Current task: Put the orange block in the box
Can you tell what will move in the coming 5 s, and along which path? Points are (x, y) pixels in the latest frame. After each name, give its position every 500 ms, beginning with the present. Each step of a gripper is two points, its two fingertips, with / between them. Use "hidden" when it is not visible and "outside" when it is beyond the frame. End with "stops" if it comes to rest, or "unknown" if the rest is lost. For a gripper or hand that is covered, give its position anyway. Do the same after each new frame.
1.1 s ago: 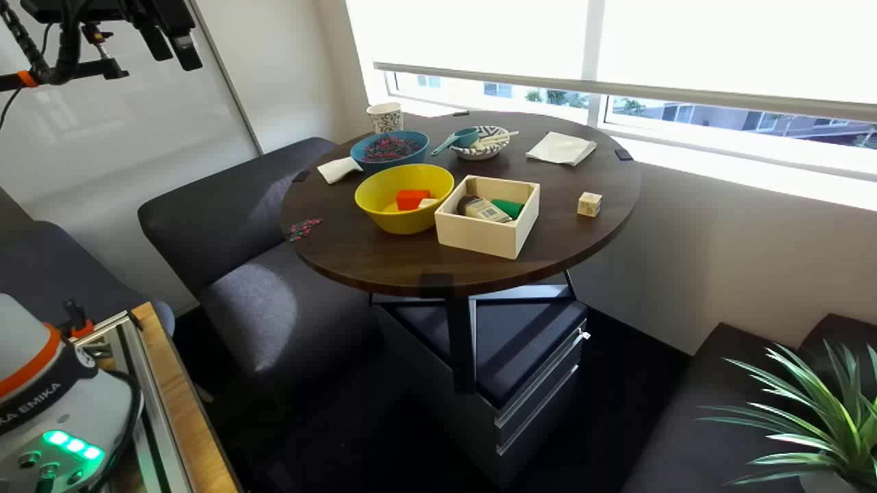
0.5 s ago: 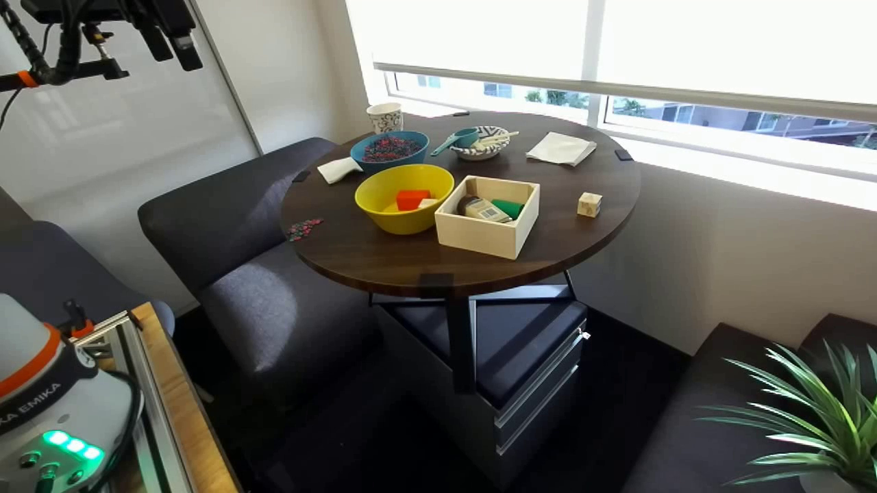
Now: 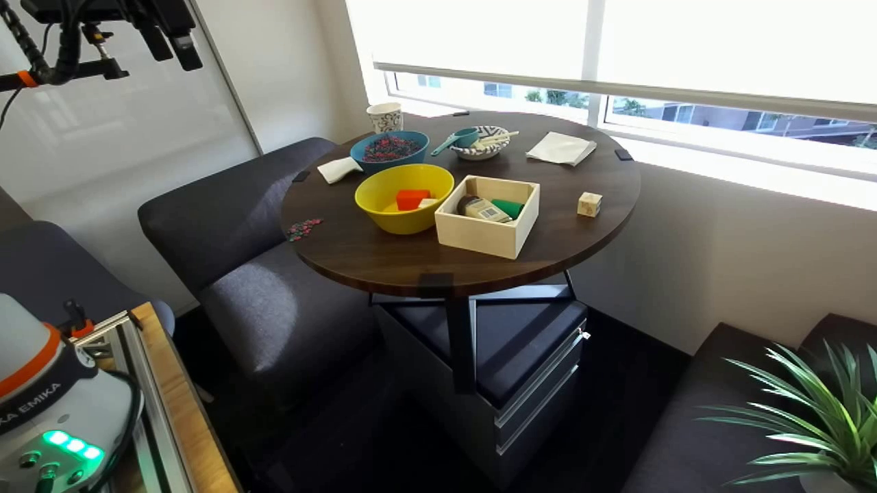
gripper: (195, 69)/(168, 61) (203, 66)/(178, 59) (265, 61)/(254, 60) (292, 66)/(282, 62) (308, 96)/(312, 78) (333, 111)/(340, 89) (356, 139)/(375, 110) (383, 166)/(399, 138) (383, 175)/(399, 148) (398, 196)/(408, 172) (406, 207)/(413, 187)

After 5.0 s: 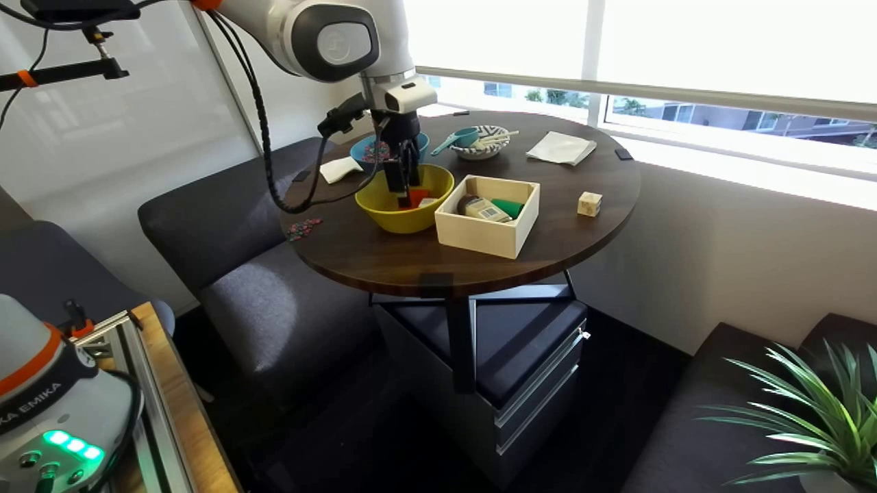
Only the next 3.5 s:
orange block: (412, 200) (412, 199) (428, 183) (444, 167) (460, 151) (462, 171) (463, 191) (465, 210)
gripper: (406, 207)/(413, 187) (411, 213)/(416, 202) (425, 185)/(428, 177) (444, 152)/(450, 141) (455, 163)/(465, 151) (464, 189)/(476, 179) (463, 213)/(483, 199) (460, 181)/(496, 153)

